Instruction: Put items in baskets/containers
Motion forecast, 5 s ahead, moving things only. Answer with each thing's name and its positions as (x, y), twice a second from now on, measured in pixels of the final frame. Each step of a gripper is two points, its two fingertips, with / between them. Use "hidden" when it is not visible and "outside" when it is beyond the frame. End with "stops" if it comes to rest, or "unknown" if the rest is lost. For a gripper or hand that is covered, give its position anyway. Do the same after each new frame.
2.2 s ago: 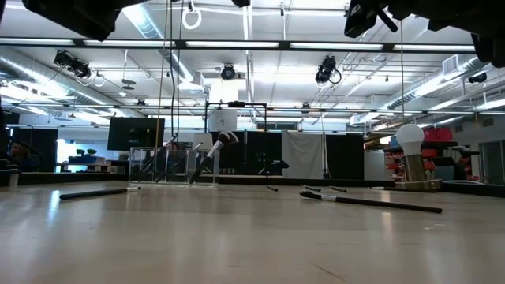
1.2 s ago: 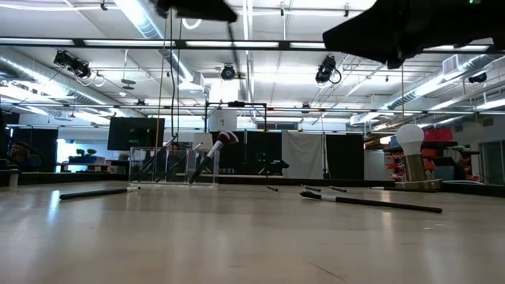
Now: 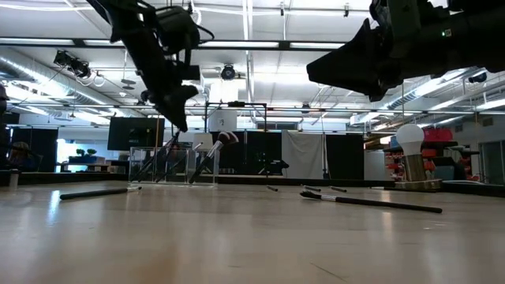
clear acrylic organizer: (174, 166) (154, 166) stops
black makeup brush: (166, 150) (155, 163) stops
black brush with silver ferrule: (371, 202) (371, 202) (371, 202) (371, 202) (370, 202) (367, 201) (347, 164) (304, 74) (317, 31) (367, 20) (380, 19)
robot's left gripper: (183, 128)/(184, 128) (186, 140)/(188, 141) (186, 115)/(192, 117) (211, 80)/(215, 77) (237, 87)/(242, 83) (253, 96)/(258, 92) (253, 94)/(258, 90) (250, 50)/(252, 48) (256, 6)/outside outside outside
robot's right gripper: (306, 71)/(308, 77) (306, 71)/(308, 78) (306, 73)/(308, 79) (339, 152)/(337, 155) (342, 204)/(344, 199) (341, 220)/(343, 217) (341, 218)/(342, 218) (316, 144)/(316, 144) outside outside outside

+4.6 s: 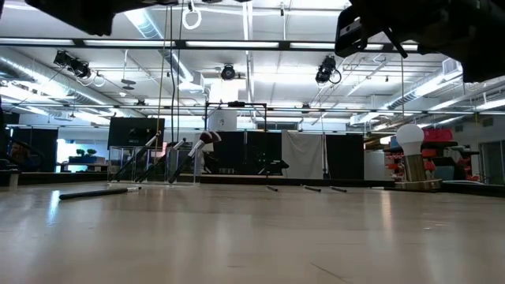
black brush with silver ferrule: (377, 17) (380, 19) (309, 33) (199, 90) (186, 120) (178, 134) (169, 147) (160, 161) stops
robot's left gripper: outside outside outside (204, 56)/(204, 56) (195, 89)/(196, 89) (194, 118)/(195, 118) (197, 126)/(201, 127) (204, 89)/(212, 88) (221, 83)/(225, 81) (262, 121)/(268, 121) (274, 118)/(281, 117)
robot's right gripper: outside outside (321, 37)/(315, 43) (328, 81)/(326, 89) (327, 84)/(326, 90) (327, 84)/(326, 90) (328, 85)/(326, 91) (330, 96)/(328, 101) (330, 129)/(335, 131) (363, 177)/(375, 178) (366, 168)/(370, 166)

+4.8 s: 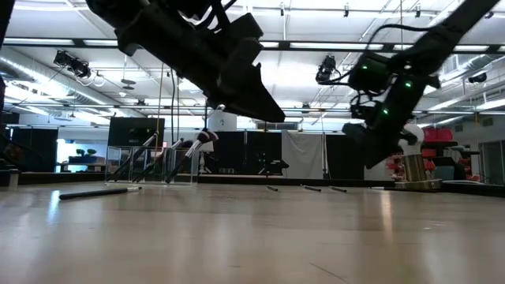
slim black makeup brush: (402, 189) (402, 189) (402, 189) (402, 189) (402, 189) (398, 190) (398, 190) (398, 190) (397, 190) (390, 192) (392, 195)
robot's right gripper: (357, 168)/(367, 168) (376, 176)/(377, 175) (382, 181)/(382, 181) (382, 181)/(382, 181) (386, 189)/(386, 189) (372, 192)/(372, 191) (375, 174)/(375, 173) (380, 177)/(376, 173) (387, 195)/(384, 192) (369, 193)/(369, 193) (369, 195)/(370, 195)

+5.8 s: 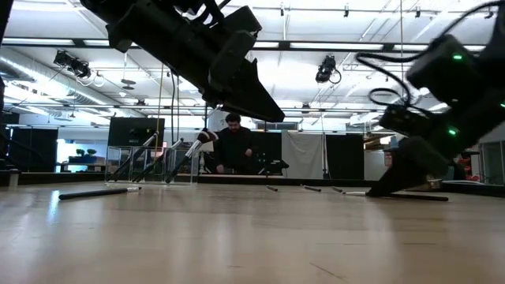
slim black makeup brush: (395, 196) (395, 196) (395, 196) (393, 196) (385, 179) (378, 130) (371, 75) (368, 29) (376, 27) (374, 24) (371, 18)
robot's left gripper: (274, 118)/(280, 116) (274, 118)/(280, 116) (274, 118)/(280, 116) (274, 118)/(280, 116) (274, 117)/(280, 117) (292, 85)/(295, 83) outside outside outside outside outside
robot's right gripper: (380, 208)/(381, 205) (387, 205)/(386, 204) (379, 204)/(378, 202) (376, 210)/(377, 210) (370, 198)/(370, 198) (333, 92)/(332, 93) outside outside outside outside outside

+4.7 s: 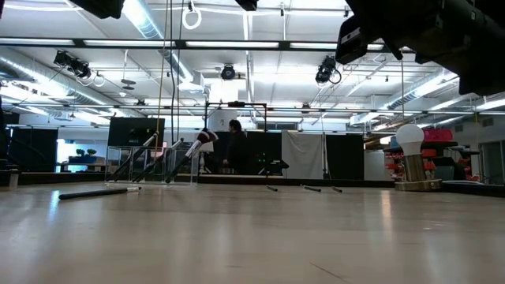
slim black makeup brush: (372, 22) (371, 15) (370, 17) (365, 24) (292, 44) (206, 82) (161, 111) (155, 138) (151, 151) (146, 156) (141, 161)
robot's left gripper: outside outside outside outside outside (199, 51)/(199, 51) (170, 87)/(170, 87) (172, 113)/(172, 113) (170, 128)/(170, 128) (172, 126)/(176, 127) (179, 102)/(185, 101)
robot's right gripper: outside outside outside outside (338, 46)/(329, 59) (336, 67)/(330, 79) (334, 69)/(329, 80) (334, 70)/(329, 81) stops

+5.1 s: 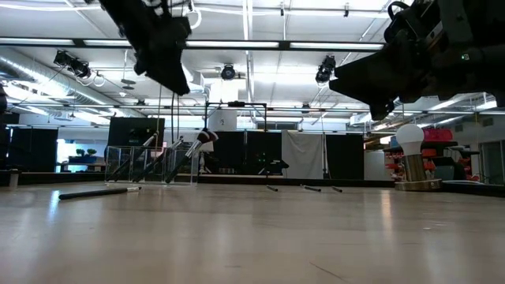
small-tipped black makeup brush: (100, 192) (100, 192) (100, 192) (100, 192) (98, 192) (93, 191) (102, 178) (129, 145) (180, 94) (201, 75) (208, 85)
robot's left gripper: (182, 95)/(187, 93) (143, 75)/(142, 70) (118, 139)/(128, 143) (94, 158)/(114, 164) (111, 188)/(124, 192) (107, 201)/(108, 201) (111, 192)/(111, 193) (162, 147)/(162, 146) (227, 66)/(227, 65) stops
robot's right gripper: (334, 75)/(329, 86) (334, 79)/(330, 90) (335, 86)/(330, 97) (335, 87)/(330, 97) (332, 87)/(328, 97) (332, 87)/(328, 97) (332, 88)/(328, 97) (333, 85)/(329, 95) (284, 93)/(280, 100) (246, 60)/(246, 70) (246, 63)/(246, 64)

